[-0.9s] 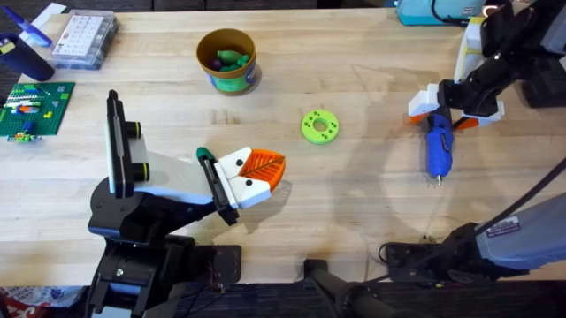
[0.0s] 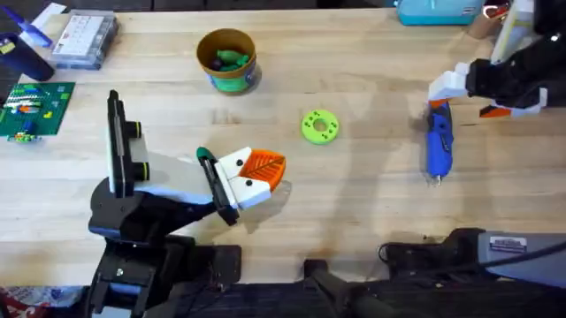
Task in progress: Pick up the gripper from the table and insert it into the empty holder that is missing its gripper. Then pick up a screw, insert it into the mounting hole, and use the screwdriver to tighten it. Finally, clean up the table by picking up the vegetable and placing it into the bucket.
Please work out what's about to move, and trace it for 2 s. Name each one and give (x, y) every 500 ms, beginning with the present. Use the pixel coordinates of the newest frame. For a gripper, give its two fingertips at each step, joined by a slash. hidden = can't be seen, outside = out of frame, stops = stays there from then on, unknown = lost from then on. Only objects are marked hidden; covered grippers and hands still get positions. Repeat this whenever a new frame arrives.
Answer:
right gripper: (431, 105)/(480, 116) (419, 117)/(465, 126) (408, 125)/(455, 134) (417, 124)/(453, 132) (423, 120)/(450, 127)

